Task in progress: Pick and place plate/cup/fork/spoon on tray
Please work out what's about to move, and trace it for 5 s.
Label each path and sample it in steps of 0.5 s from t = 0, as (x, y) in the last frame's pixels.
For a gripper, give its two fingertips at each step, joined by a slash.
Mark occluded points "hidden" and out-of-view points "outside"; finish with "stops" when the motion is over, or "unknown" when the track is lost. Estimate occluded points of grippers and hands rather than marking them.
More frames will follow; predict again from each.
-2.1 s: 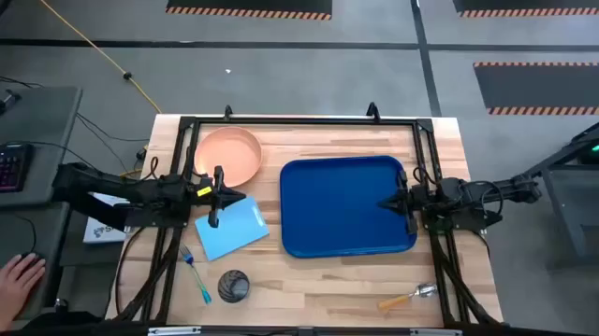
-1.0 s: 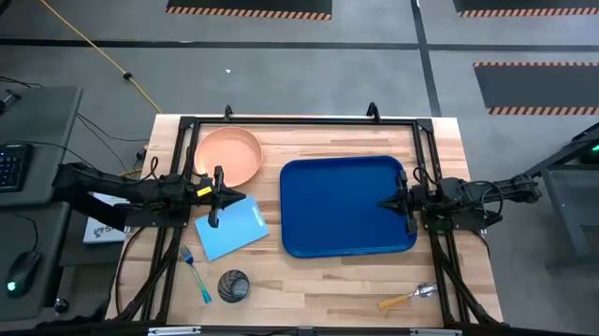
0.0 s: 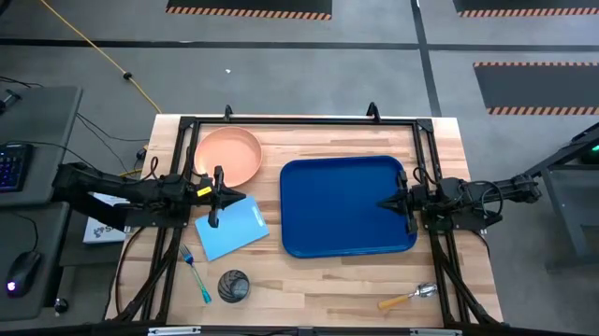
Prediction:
robot's right gripper: (378, 204)/(378, 204) (378, 204)/(378, 204) (378, 204)/(378, 204) (378, 204)/(378, 204) (390, 190)/(390, 190) (385, 174)/(385, 174) (352, 204)/(352, 198) (389, 264)/(390, 251) (403, 302)/(404, 288) (405, 305)/(406, 292) (406, 295)/(406, 292)

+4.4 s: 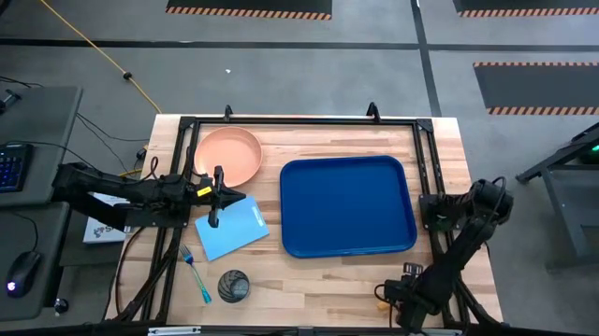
spoon with wooden handle: (408, 297) hidden hidden hidden (387, 231) hidden (387, 202) stops
robot's right gripper: (405, 306)/(406, 293) (405, 299)/(406, 291) (402, 292)/(401, 290) (393, 290)/(393, 289) (385, 231)/(384, 230) (399, 209)/(398, 208) (391, 204)/(389, 204) (391, 203)/(387, 202) (392, 203)/(384, 199) (380, 206)/(373, 199) (366, 226)/(366, 226)

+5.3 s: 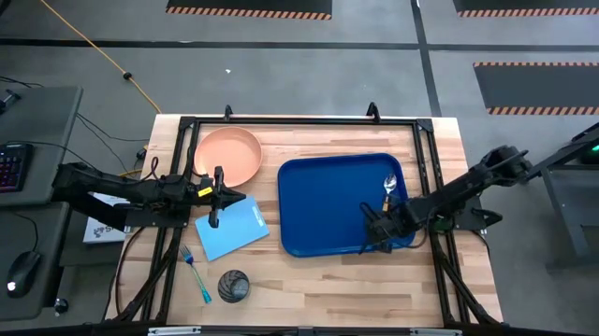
robot's right gripper: (376, 225)/(376, 225) (377, 221)/(377, 221) (383, 221)/(383, 221) (374, 220)/(374, 220) (381, 219)/(381, 219) (388, 218)/(388, 218) (382, 221)/(382, 221) (386, 222)/(386, 222) (383, 217)/(383, 217) (312, 194)/(313, 191) (266, 151)/(278, 144)

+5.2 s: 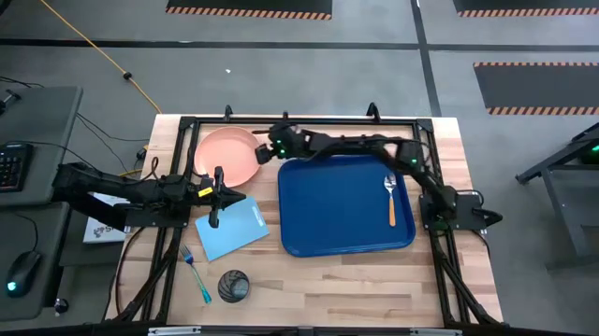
pink plate: (227, 157) (227, 157) (236, 164) (280, 157) (323, 180) (339, 203) (336, 200) (329, 203) (326, 203) stops
robot's right gripper: (258, 152)/(270, 147) (251, 158)/(262, 155) (259, 149)/(260, 148) (291, 122)/(291, 122) (352, 147)/(352, 147) (366, 180)/(366, 180) (365, 179)/(365, 179) (354, 183)/(354, 183) (350, 184)/(352, 183) (351, 178)/(360, 172) (362, 163)/(373, 157)

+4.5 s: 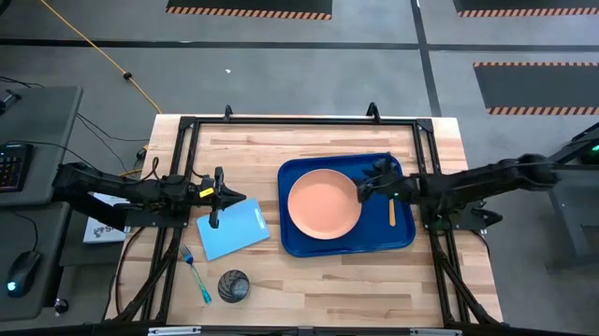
robot's left gripper: (246, 198)/(246, 198) (246, 198)/(246, 198) (246, 198)/(246, 198) (246, 198)/(246, 198) (246, 198)/(246, 198) (246, 198)/(246, 198) (246, 198)/(246, 198) (240, 186)/(240, 186) (247, 210)/(244, 223) (211, 244)/(209, 258) (197, 257)/(192, 270)
robot's right gripper: (351, 178)/(360, 172) (362, 163)/(373, 157) (360, 162)/(370, 156) (358, 166)/(368, 158) (360, 179)/(367, 167) (370, 186)/(376, 172) (378, 186)/(383, 172) stops

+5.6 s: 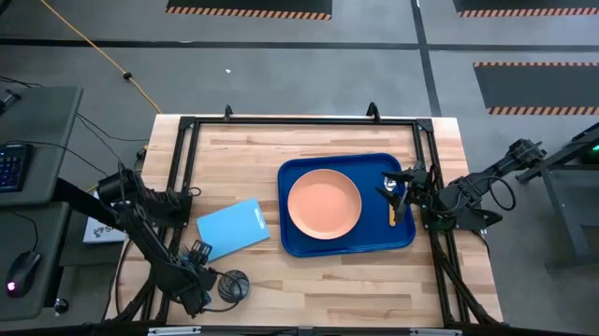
fork with teal handle: (196, 274) (196, 274) hidden hidden hidden (269, 184) (305, 184) (319, 190) (327, 198) stops
robot's left gripper: (198, 262)/(192, 274) (195, 268)/(194, 269) (196, 272)/(196, 272) (195, 266)/(195, 266) (212, 237)/(212, 237) (259, 187)/(259, 187) (307, 177)/(307, 177) (327, 193)/(327, 193) (328, 194)/(328, 194) (324, 191)/(324, 191) (331, 190)/(331, 190)
robot's right gripper: (376, 187)/(382, 174) (376, 187)/(381, 174) (376, 187)/(382, 174) (376, 187)/(381, 174) (376, 187)/(381, 174) (374, 184)/(379, 172) (350, 192)/(355, 184) (333, 207)/(335, 199) (329, 213)/(330, 205) (331, 209)/(332, 200) (332, 209)/(332, 201)

